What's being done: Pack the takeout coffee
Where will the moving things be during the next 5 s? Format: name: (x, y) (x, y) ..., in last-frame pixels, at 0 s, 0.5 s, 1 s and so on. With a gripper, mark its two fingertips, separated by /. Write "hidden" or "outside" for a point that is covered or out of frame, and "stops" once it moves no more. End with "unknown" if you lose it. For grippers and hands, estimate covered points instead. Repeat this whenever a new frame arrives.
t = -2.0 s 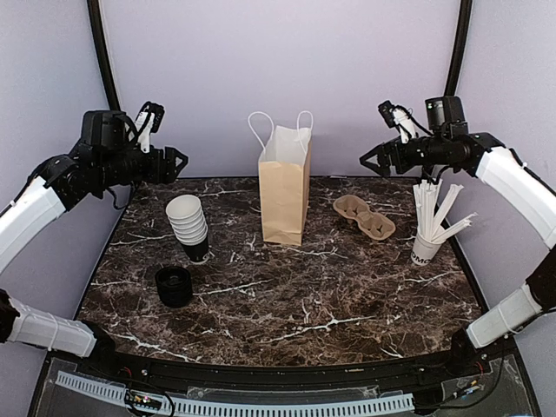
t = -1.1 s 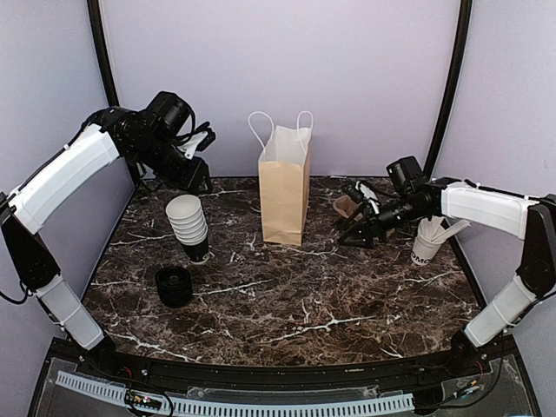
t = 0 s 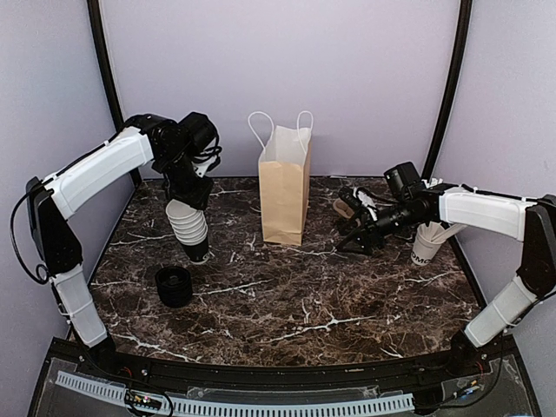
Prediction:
black paper cup: (187, 218) (187, 218) (186, 216) (183, 207) (182, 198) (181, 189) (184, 187) (182, 186) (165, 182) (169, 165) (218, 219)
stack of paper cups: (190, 231) (190, 231) (190, 229) (188, 220) (187, 211) (186, 202) (192, 200) (188, 213) (177, 215) stops
robot's left gripper: (192, 203)/(205, 208) (196, 207)/(204, 210) (198, 209)/(200, 210) (191, 196)/(192, 197) (175, 176)/(176, 177) (188, 175)/(189, 175) (191, 176)/(192, 177) (191, 175)/(192, 176) (178, 174)/(179, 175) (178, 156)/(180, 157) (256, 231)/(257, 233)
robot's right gripper: (338, 249)/(341, 233) (338, 249)/(341, 233) (338, 249)/(340, 233) (338, 249)/(341, 233) (337, 250)/(339, 234) (337, 251)/(339, 235) (337, 252)/(339, 236) (337, 253)/(339, 237) (337, 253)/(339, 237) (338, 250)/(340, 236) (347, 233)/(354, 221)

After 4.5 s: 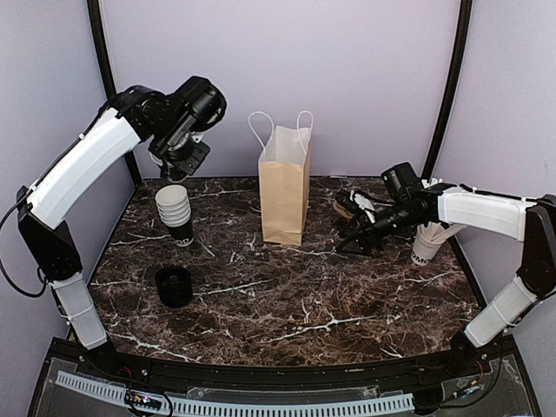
black paper cup: (169, 163) (221, 223) (273, 283) (286, 297) (283, 293) stops
robot's left gripper: (185, 157)/(186, 158) (260, 239)/(260, 241) (292, 299)/(293, 301) (292, 300)/(292, 301) (284, 286)/(290, 308) (204, 238)/(224, 256) (171, 270)/(190, 283) (173, 282)/(188, 292) (175, 285)/(187, 293) (175, 285)/(184, 291) (174, 277)/(187, 285)
robot's right gripper: (338, 249)/(341, 235) (347, 233)/(355, 221) (348, 230)/(356, 219) (347, 231)/(355, 219) (346, 232)/(354, 221) (345, 235)/(353, 224) (342, 239)/(350, 227) stops

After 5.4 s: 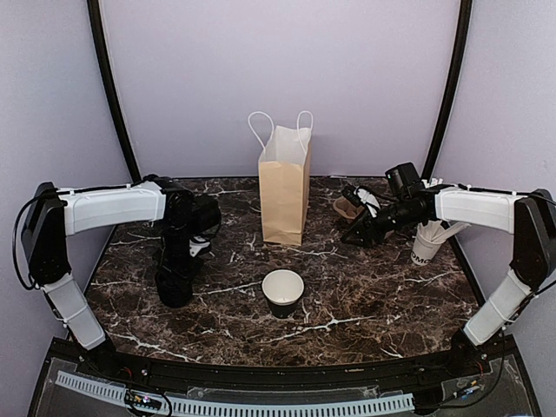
black plastic lid: (173, 278) (174, 277) (177, 269) (196, 237) (245, 171) (256, 148) (258, 147) (259, 145) (258, 146) (259, 147) (261, 152)
robot's left gripper: (173, 283)/(185, 291) (173, 287)/(180, 291) (178, 273)/(183, 276) (201, 242)/(205, 243) (251, 171)/(252, 171) (257, 144)/(257, 144) (256, 144)/(256, 143) (256, 144)/(255, 143) (256, 145)/(255, 144) (257, 145)/(256, 145) (260, 149)/(259, 148)
robot's right gripper: (342, 240)/(349, 229) (342, 240)/(349, 229) (342, 241)/(349, 229) (340, 238)/(346, 226) (310, 167)/(314, 160) (280, 161)/(281, 166) (276, 145)/(268, 152) (269, 147)/(260, 155) (271, 144)/(258, 154) (269, 146)/(258, 155) (264, 149)/(258, 157)

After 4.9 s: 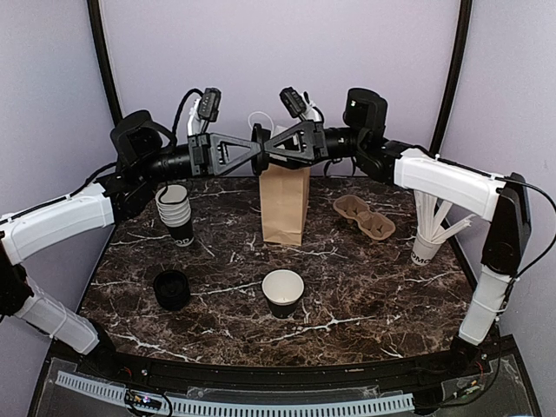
black paper cup: (283, 293) (283, 293) (283, 293) (285, 293) (296, 297) (306, 300) stops
black plastic lid: (260, 149) (270, 170) (293, 215) (299, 236) (304, 261) (308, 287) stops
robot's left gripper: (260, 149)/(259, 148) (238, 164)/(241, 162) (230, 246)/(242, 244) (254, 287)/(267, 290) (280, 286)/(292, 289) (259, 285)/(274, 289) (250, 286)/(265, 289) (244, 287)/(259, 290) (245, 287)/(260, 290) (238, 264)/(256, 266) (270, 275)/(285, 277)
robot's right gripper: (264, 149)/(258, 157) (271, 176)/(275, 169) (298, 230)/(300, 206) (304, 254)/(301, 224) (314, 276)/(308, 245) (318, 299)/(310, 272) (316, 299)/(309, 271) (312, 302)/(304, 273) (311, 305)/(304, 276) (315, 278)/(307, 241) (335, 273)/(341, 260)

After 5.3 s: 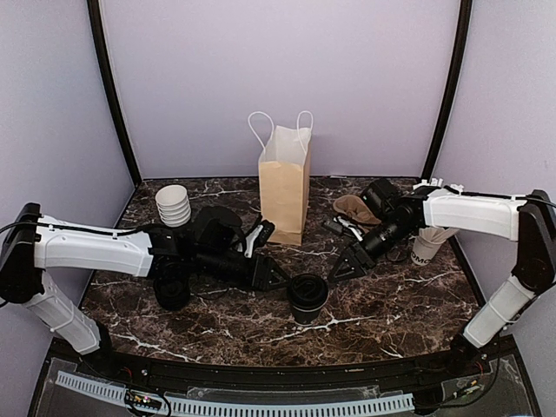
robot's left gripper: (278, 283)/(290, 283) (287, 287)/(298, 286) (291, 287)/(303, 286) (294, 287)/(305, 286) (293, 288)/(304, 287) (294, 287)/(303, 286) (295, 286)/(304, 285) (295, 286)/(304, 285) (295, 286)/(304, 285) (293, 286)/(302, 284) (291, 268)/(303, 270)
robot's right gripper: (330, 279)/(335, 272) (327, 282)/(330, 279) (327, 286)/(329, 286) (329, 288)/(330, 289) (329, 291)/(331, 293) (327, 286)/(330, 288) (332, 292)/(335, 292) (333, 299)/(336, 300) (331, 302)/(335, 306) (331, 301)/(334, 306) (330, 289)/(333, 290)

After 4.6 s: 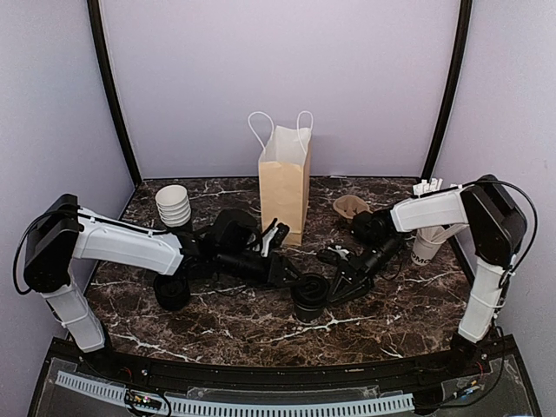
black paper cup: (309, 299) (307, 290) (307, 290) (313, 289) (316, 291) stops
black plastic lid: (310, 289) (308, 280) (308, 280) (313, 278) (317, 281) stops
robot's left gripper: (292, 283)/(302, 282) (291, 264)/(304, 266) (277, 261)/(292, 263) (281, 287)/(294, 286) (288, 277)/(300, 275) (283, 269)/(295, 266) (284, 283)/(294, 280) (289, 281)/(298, 277) (291, 286)/(300, 282) (291, 291)/(297, 289) (296, 283)/(302, 281)
robot's right gripper: (330, 298)/(333, 303) (331, 290)/(334, 291) (332, 280)/(334, 278) (318, 260)/(323, 254) (325, 279)/(330, 273) (335, 275)/(340, 271) (342, 285)/(346, 282) (340, 282)/(344, 281) (337, 281)/(341, 282) (336, 284)/(341, 290) (339, 285)/(343, 290)

